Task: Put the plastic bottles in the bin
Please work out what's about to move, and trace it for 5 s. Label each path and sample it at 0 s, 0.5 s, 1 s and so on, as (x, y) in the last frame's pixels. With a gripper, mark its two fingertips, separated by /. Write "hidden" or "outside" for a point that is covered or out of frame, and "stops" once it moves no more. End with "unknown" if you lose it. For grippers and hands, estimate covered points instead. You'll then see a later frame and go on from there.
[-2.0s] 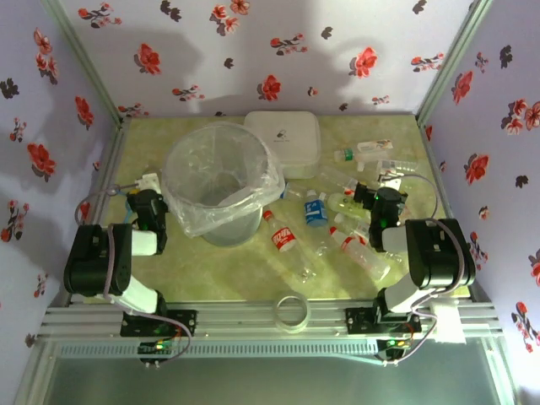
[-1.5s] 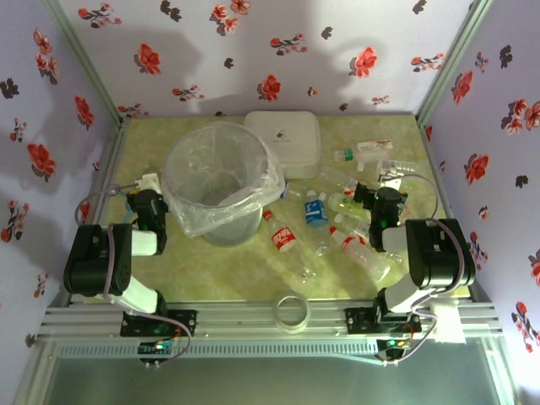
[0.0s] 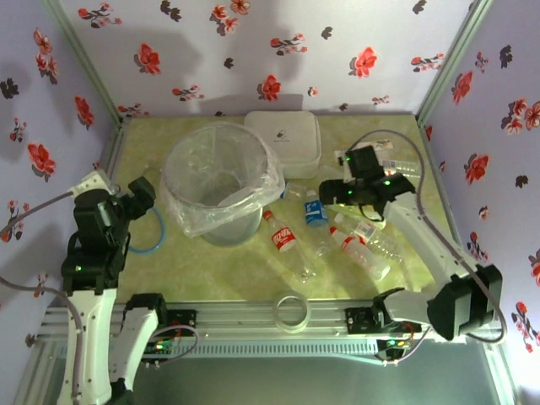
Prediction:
blue-label water bottle: (317, 223) (317, 222) (320, 215) (332, 191) (315, 119) (225, 151) (225, 184) (226, 206) stops
Coca-Cola bottle: (289, 247) (289, 247) (289, 247) (289, 247) (289, 247) (289, 247) (289, 247) (289, 247) (289, 247) (289, 247) (279, 244)
robot's left gripper: (106, 200)/(135, 180) (125, 205)/(149, 185) (132, 194)/(154, 176) (144, 190)/(164, 173) (158, 188)/(179, 173) (164, 187)/(184, 173) stops
robot's right gripper: (327, 192)/(354, 190) (308, 208)/(329, 209) (307, 204)/(322, 204) (327, 160)/(344, 161) (281, 91)/(297, 88) (201, 149)/(215, 141) (208, 171)/(229, 157) (241, 135)/(270, 120) (321, 200)/(343, 199) (282, 230)/(305, 229) (270, 228)/(292, 228)

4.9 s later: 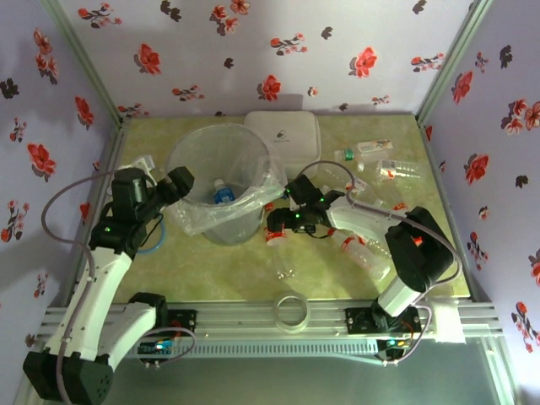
Coca-Cola bottle: (278, 244) (280, 243) (289, 234) (334, 173) (269, 115) (225, 154) (227, 186) stops
robot's right gripper: (272, 227)/(294, 226) (267, 228)/(287, 229) (275, 227)/(290, 228) (330, 169)/(345, 171) (269, 103)/(284, 101) (214, 149)/(228, 143) (212, 167)/(234, 156) (231, 144)/(257, 129) (319, 157)/(345, 150) (307, 185)/(326, 175) (282, 194)/(302, 182)

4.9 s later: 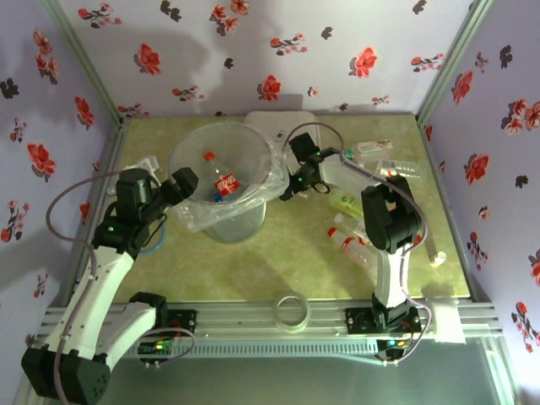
Pepsi bottle: (283, 186) (284, 185) (302, 177) (323, 167) (318, 135) (274, 145) (229, 160) (227, 167) (226, 172) (222, 182) (219, 190)
robot's right gripper: (283, 192)/(303, 180) (281, 195)/(298, 187) (287, 197)/(301, 191) (323, 184)/(338, 181) (313, 139)/(329, 136) (220, 152)/(233, 145) (225, 165)/(239, 156) (226, 163)/(249, 148) (220, 153)/(231, 146) (219, 188)/(227, 182) (248, 136)/(266, 127)

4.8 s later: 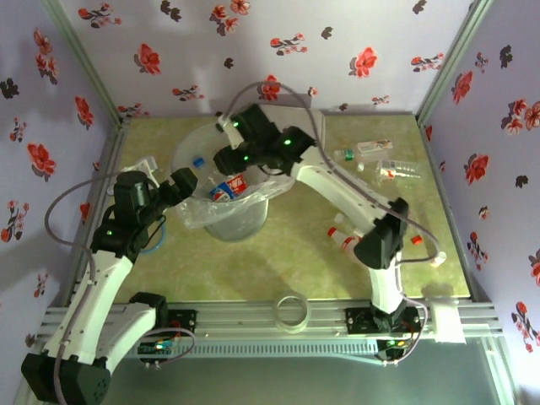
Coca-Cola bottle: (236, 186) (236, 186) (236, 186) (236, 186) (237, 186) (237, 186) (237, 186) (261, 187) (283, 187) (286, 188) (289, 189)
Pepsi bottle: (219, 190) (219, 190) (219, 190) (219, 190) (219, 190) (219, 190) (219, 190) (243, 189) (266, 189) (270, 189) (274, 190)
frosted bottle with red cap: (360, 254) (360, 254) (360, 254) (360, 254) (357, 239) (353, 225) (349, 210) (328, 171) (308, 134) (304, 159) (301, 179)
clear bottle with white cap and red-white label: (370, 237) (370, 237) (371, 237) (372, 237) (375, 236) (379, 235) stops
translucent bin with plastic liner: (231, 181) (231, 181) (231, 181) (231, 181) (232, 181) (232, 181) (233, 181) (258, 181) (282, 181) (287, 181) (291, 182)
robot's left gripper: (167, 185)/(187, 170) (168, 185)/(188, 170) (168, 184)/(188, 169) (169, 183)/(188, 168) (165, 170)/(189, 159) (167, 170)/(192, 162) (177, 172)/(202, 165) (206, 173)/(229, 167) (230, 170)/(255, 167) (236, 172)/(260, 167) (238, 172)/(262, 167)
robot's right gripper: (219, 161)/(232, 153) (309, 138)/(334, 136) (344, 201)/(368, 201) (327, 236)/(347, 233) (328, 241)/(346, 236) (329, 228)/(338, 226) (344, 171)/(353, 171) (360, 104)/(369, 105) (314, 89)/(322, 90) (287, 134)/(295, 131) (288, 152)/(306, 146)

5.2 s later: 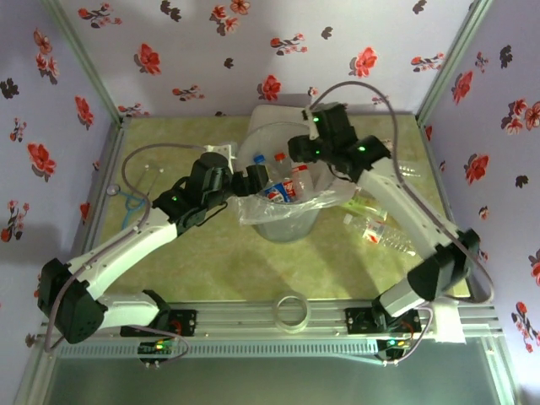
clear bottle with white cap and red-white label: (382, 235) (382, 235) (382, 235) (374, 241) (367, 249) (364, 248) (375, 214) (392, 159) (357, 159) (321, 159) (304, 165)
robot's right gripper: (295, 145)/(316, 140) (388, 138)/(410, 143) (359, 206)/(388, 206) (346, 223)/(374, 223) (335, 233)/(361, 232) (339, 232)/(356, 232) (360, 212)/(375, 215) (395, 129)/(412, 134) (362, 76)/(379, 78) (297, 108)/(312, 107) (289, 145)/(303, 143)

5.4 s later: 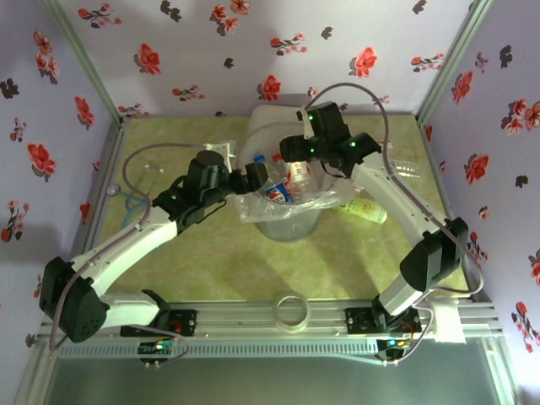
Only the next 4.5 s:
clear bottle with white cap and red-white label: (300, 171) (289, 175) stops
yellow-green bottle: (356, 207) (356, 207) (356, 207) (363, 207) (376, 207) (380, 205) (383, 200) (400, 167) (371, 147) (325, 133)
robot's right gripper: (285, 148)/(308, 143) (336, 118)/(366, 114) (385, 174)/(413, 193) (383, 193)/(388, 220) (380, 191)/(378, 216) (374, 193)/(371, 217) (375, 193)/(374, 212) (414, 155)/(423, 174) (412, 112)/(431, 124) (324, 124)/(345, 120)

